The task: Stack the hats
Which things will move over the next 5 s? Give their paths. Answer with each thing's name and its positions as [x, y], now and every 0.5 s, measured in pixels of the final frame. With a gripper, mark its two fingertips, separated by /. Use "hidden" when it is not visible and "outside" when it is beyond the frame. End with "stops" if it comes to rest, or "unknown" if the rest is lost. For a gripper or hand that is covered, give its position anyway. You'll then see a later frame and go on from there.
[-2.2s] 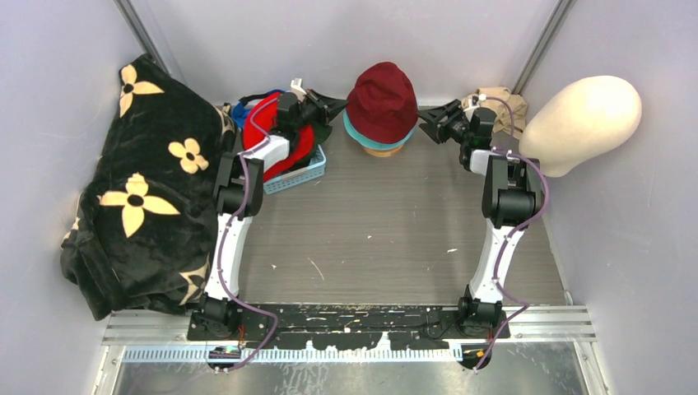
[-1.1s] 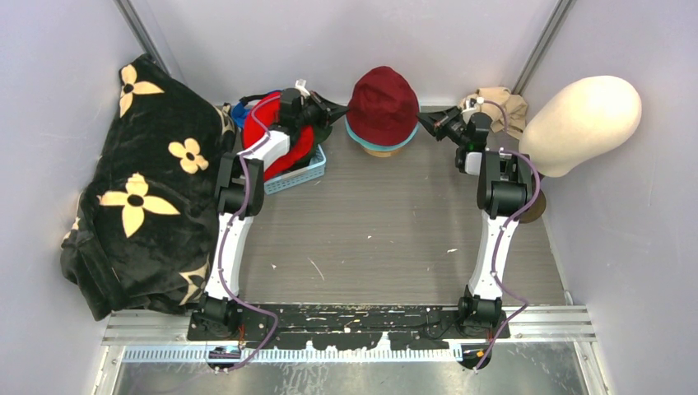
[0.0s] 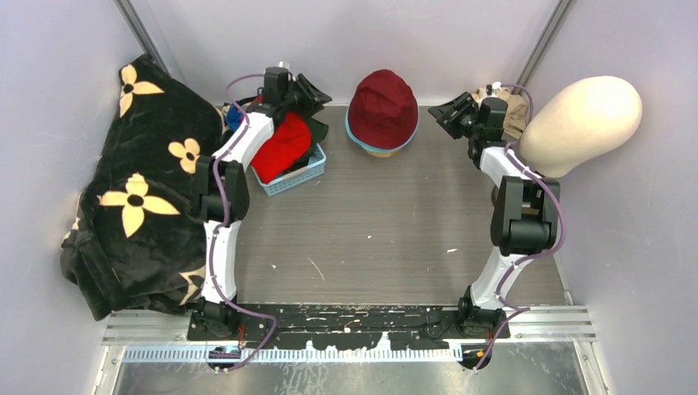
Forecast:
red bucket hat: [277, 140] [277, 140] [277, 140] [277, 140] [277, 140] [277, 140] [280, 137] [304, 112] [342, 74] [364, 65] [380, 68]
robot's left gripper: [324, 106]/[330, 99] [318, 100]/[329, 96] [282, 133]/[297, 131] [271, 125]/[285, 122] [276, 128]/[290, 124] [277, 136]/[291, 132] [284, 133]/[285, 132] [304, 81]/[305, 81] [336, 42]/[337, 41] [369, 20]/[370, 20] [385, 36]/[385, 36]
robot's right gripper: [429, 110]/[437, 120] [420, 113]/[432, 120] [421, 120]/[433, 126] [420, 122]/[433, 128] [420, 123]/[433, 128] [420, 127]/[432, 132] [419, 128]/[432, 133] [419, 127]/[432, 133] [421, 123]/[433, 128] [437, 124]/[449, 130] [437, 125]/[448, 131]

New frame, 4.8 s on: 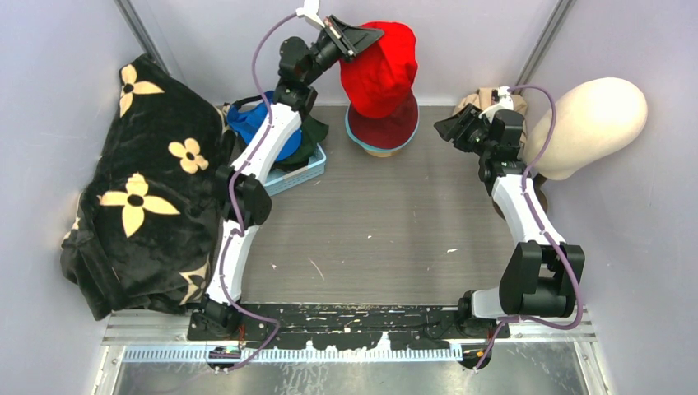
red bucket hat: [378, 69] [382, 67] [388, 73] [389, 89] [382, 94] [382, 100] stops
robot's left gripper: [382, 31]/[382, 30] [387, 31]/[387, 30] [393, 37]/[393, 37] [395, 59]/[395, 58] [376, 58]/[376, 57] [371, 66]/[371, 64] [365, 84]/[367, 74] [328, 72]/[331, 61] [330, 93]/[335, 82] [332, 93]/[336, 83] [336, 98]/[340, 88]
robot's right gripper: [437, 124]/[449, 131] [437, 125]/[448, 131] [437, 126]/[448, 132] [436, 126]/[448, 132] [431, 124]/[443, 130] [422, 113]/[435, 118] [417, 95]/[430, 101] [411, 72]/[422, 79] [412, 77]/[420, 85] [411, 81]/[417, 89] [409, 83]/[411, 88]

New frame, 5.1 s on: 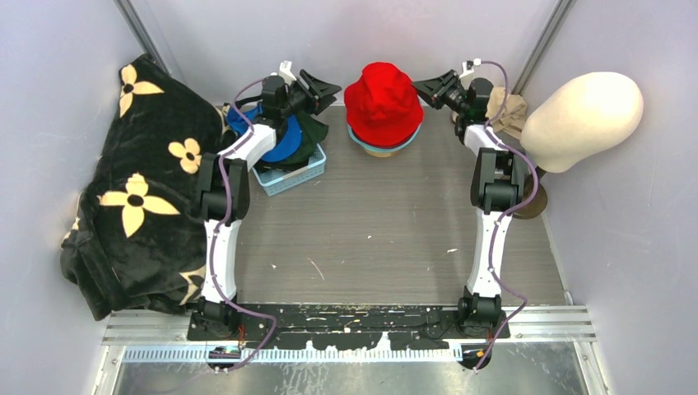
robot's left gripper: [336, 98]/[340, 88] [340, 97]/[344, 87] [347, 98]/[350, 89] [348, 93]/[349, 93] [348, 99]/[348, 99] [349, 111]/[350, 110] [344, 116]/[346, 114] [327, 113]/[331, 108] [332, 92]/[336, 88] [331, 85]/[336, 82] [328, 90]/[333, 87]
robot's right gripper: [410, 85]/[411, 88] [412, 87]/[412, 87] [412, 87]/[412, 87] [414, 89]/[414, 89] [416, 96]/[416, 96] [416, 106]/[416, 106] [418, 109]/[418, 111] [427, 112]/[429, 122] [430, 94]/[431, 102] [422, 83]/[421, 87] [404, 86]/[401, 89]

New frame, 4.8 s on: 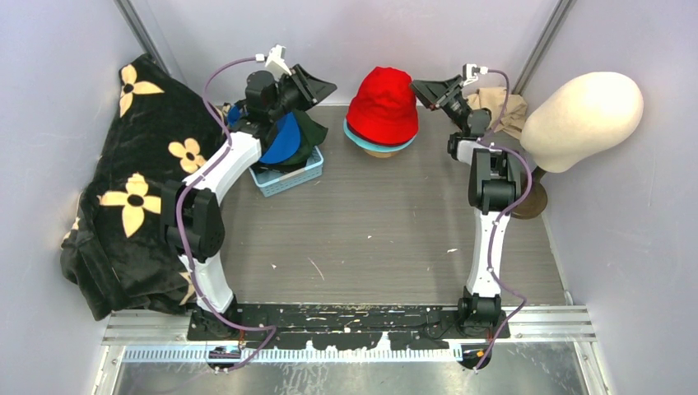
red bucket hat: [383, 107] [384, 108] [384, 108] [385, 108] [386, 108] [391, 103] [396, 94] stops
teal bucket hat: [381, 120] [383, 120] [383, 120] [383, 120] [383, 120] [387, 115] [392, 106] stops
wooden hat stand: [382, 136] [382, 136] [382, 136] [382, 136] [382, 136] [385, 132] [390, 123] stops
robot's left gripper: [330, 88]/[335, 85] [326, 89]/[331, 87] [347, 116]/[356, 116] [358, 137]/[368, 138] [370, 117]/[380, 119] [382, 107]/[393, 110] [385, 96]/[402, 102] [371, 110]/[389, 116] [329, 101]/[352, 103] [299, 135]/[315, 136] [287, 137]/[301, 137]
robot's right gripper: [411, 82]/[408, 85] [402, 82]/[404, 80] [383, 82]/[407, 83] [407, 110]/[434, 114] [410, 110]/[440, 113] [413, 114]/[443, 117] [417, 116]/[446, 119] [424, 113]/[454, 117] [436, 136]/[468, 145] [442, 158]/[475, 165] [440, 167]/[472, 174]

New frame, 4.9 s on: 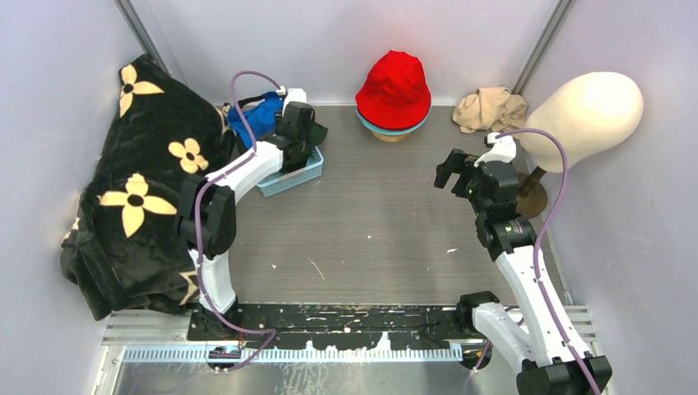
blue cap: [261, 123] [261, 123] [261, 123] [263, 119] [293, 83] [326, 84] [357, 104] [379, 114] [385, 110] [400, 95] [415, 85]
robot's left gripper: [286, 137]/[300, 136] [290, 134]/[304, 134] [286, 137]/[299, 138] [284, 132]/[285, 132] [304, 93]/[305, 93] [328, 100]/[329, 100] [333, 109]/[334, 109] [352, 113]/[352, 112] [352, 110]/[353, 109] [356, 87]/[355, 86] [371, 87]/[370, 85]
robot's right gripper: [440, 167]/[473, 174] [437, 168]/[469, 174] [436, 167]/[468, 173] [434, 166]/[467, 171] [431, 162]/[463, 167] [418, 160]/[447, 164] [418, 152]/[448, 154] [419, 151]/[449, 153] [420, 150]/[450, 152] [428, 141]/[460, 143] [464, 149]/[499, 159]

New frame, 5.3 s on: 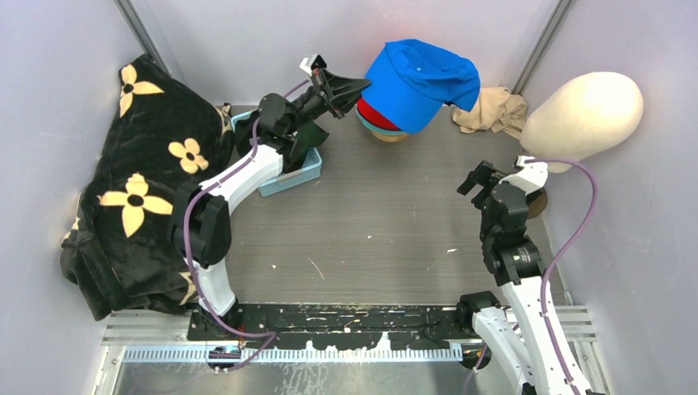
blue cap: [420, 83] [423, 81] [425, 80] [427, 78] [428, 75] [426, 73] [421, 70] [409, 63] [390, 52] [371, 44] [358, 39]
cream mannequin head: [576, 130] [576, 130] [576, 130] [576, 130] [576, 130] [574, 127] [564, 120] [542, 113] [508, 107] [475, 104] [452, 103]
robot's left gripper: [371, 83]/[371, 82] [374, 78]/[373, 77] [378, 78]/[377, 77] [381, 72]/[380, 71] [383, 70]/[382, 69] [382, 70]/[381, 68] [376, 67]/[376, 65] [365, 61]/[365, 60] [344, 53]/[343, 52] [330, 52]/[329, 51] [308, 42]/[307, 41]
robot's right gripper: [473, 173]/[505, 189] [487, 187]/[515, 209] [507, 186]/[532, 210] [522, 183]/[545, 208] [523, 158]/[549, 180] [525, 151]/[553, 170] [517, 147]/[539, 157] [501, 144]/[520, 150] [468, 140]/[485, 142] [446, 142]/[457, 140] [423, 139]/[432, 136]

